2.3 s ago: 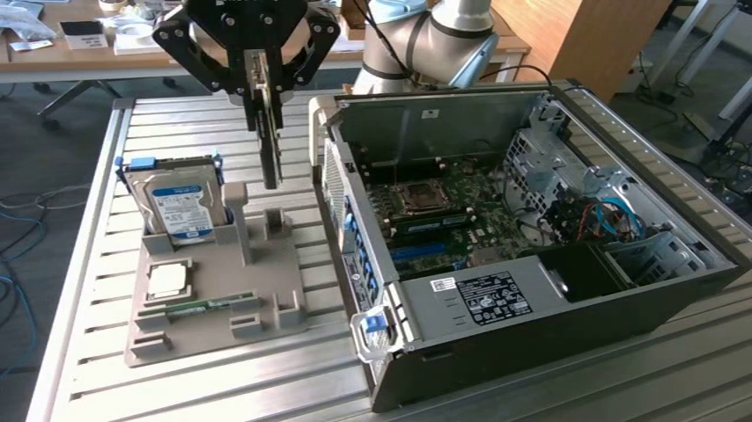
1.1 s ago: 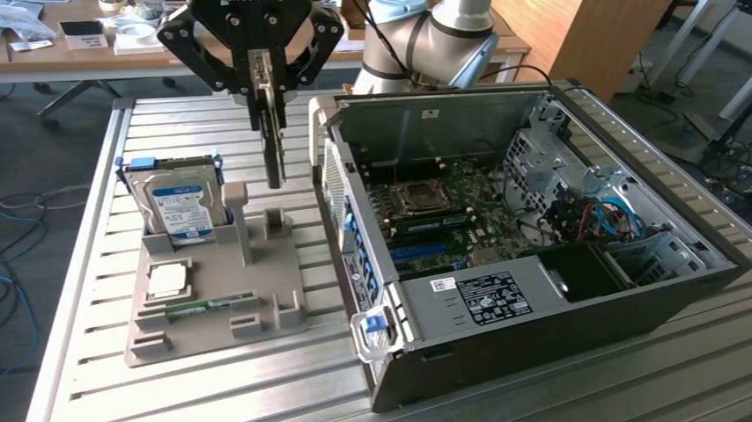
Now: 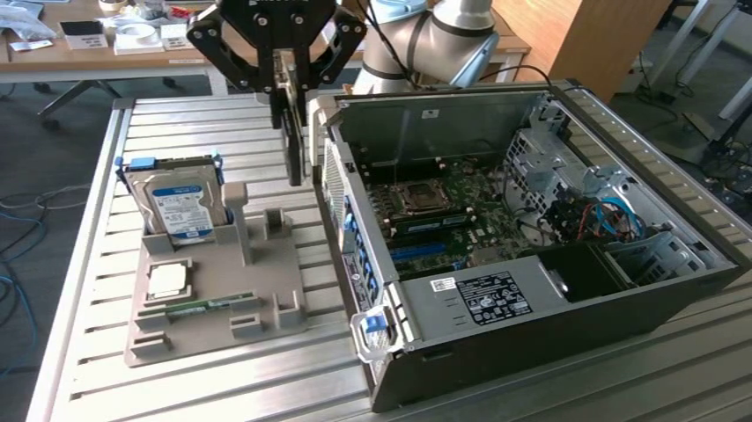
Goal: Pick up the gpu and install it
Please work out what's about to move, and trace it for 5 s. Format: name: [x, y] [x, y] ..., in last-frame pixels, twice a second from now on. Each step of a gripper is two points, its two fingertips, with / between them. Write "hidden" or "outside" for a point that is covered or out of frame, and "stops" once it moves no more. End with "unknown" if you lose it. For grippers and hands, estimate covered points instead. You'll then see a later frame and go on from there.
graphics card with black fan: [290, 120] [303, 119] [315, 118] [326, 118] [337, 118] [344, 118] [349, 118] [354, 118] [362, 118] [371, 118] [382, 118]
gripper: [297, 122]/[278, 123] [308, 121]/[289, 122] [319, 120]/[301, 121] [329, 118]/[311, 120] [341, 117]/[323, 119] [353, 116]/[335, 117] [355, 115]/[337, 117] [355, 115]/[338, 117] [361, 115]/[344, 116] [371, 114]/[354, 115] [383, 113]/[366, 114]

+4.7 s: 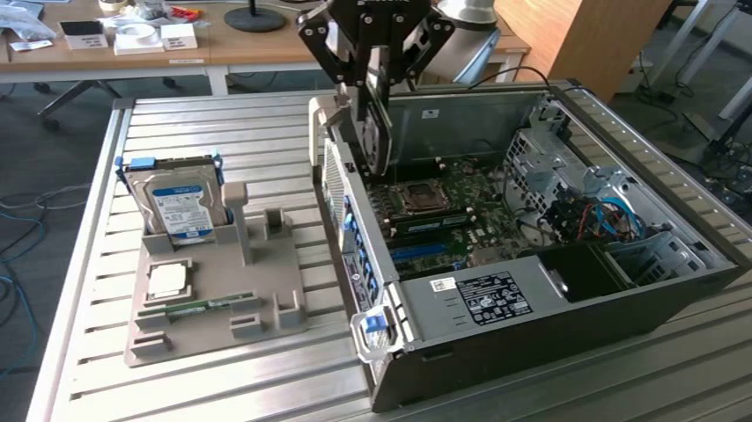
graphics card with black fan: [375, 118] [386, 118] [395, 118] [405, 118] [415, 117] [426, 116] [437, 116] [449, 114] [461, 113] [473, 112] [484, 111]
gripper: [376, 114]/[359, 115] [386, 113]/[370, 114] [396, 112]/[380, 113] [407, 111]/[390, 112] [416, 110]/[400, 111] [427, 109]/[411, 110] [441, 108]/[426, 109] [454, 106]/[439, 108] [467, 105]/[452, 106] [479, 104]/[464, 105] [488, 103]/[474, 105]

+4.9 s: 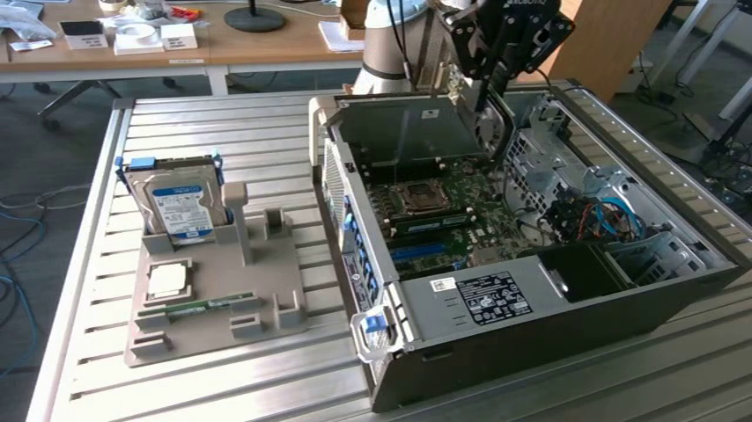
graphics card with black fan: [483, 111] [489, 110] [495, 109] [501, 108] [508, 106] [515, 105] [521, 105] [526, 104] [532, 103] [538, 103] [544, 102]
gripper: [486, 104]/[472, 105] [494, 103]/[480, 104] [501, 102]/[488, 103] [508, 102]/[494, 103] [514, 101]/[500, 102] [521, 101]/[507, 102] [527, 100]/[514, 101] [533, 99]/[520, 101] [540, 99]/[527, 100] [546, 98]/[533, 100] [552, 98]/[540, 99]

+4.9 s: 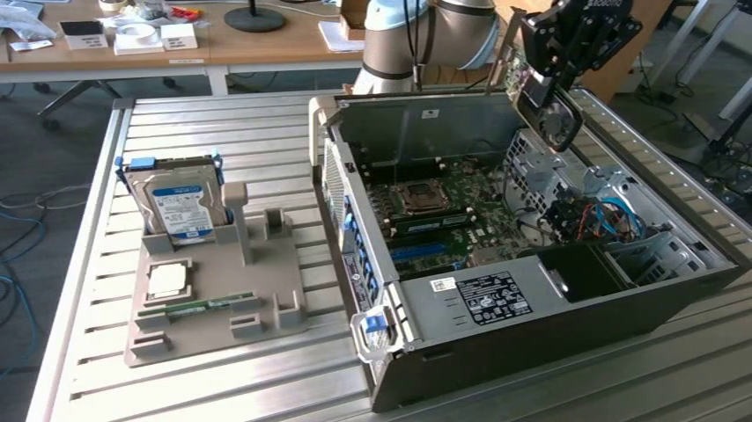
graphics card with black fan: [543, 102] [548, 101] [553, 100] [557, 100] [561, 99] [564, 98] [566, 98] stops
gripper: [551, 98]/[538, 99] [556, 98]/[544, 99] [561, 97]/[549, 98] [566, 97]/[554, 98] [570, 96]/[558, 98] [574, 96]/[562, 97] [578, 96]/[565, 97] stops

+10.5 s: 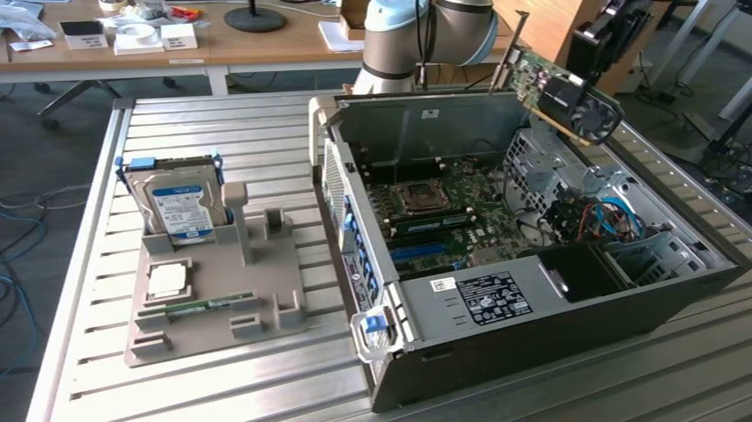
graphics card with black fan: [564, 95] [562, 95] [559, 95] [556, 96] [553, 96] [553, 97] stops

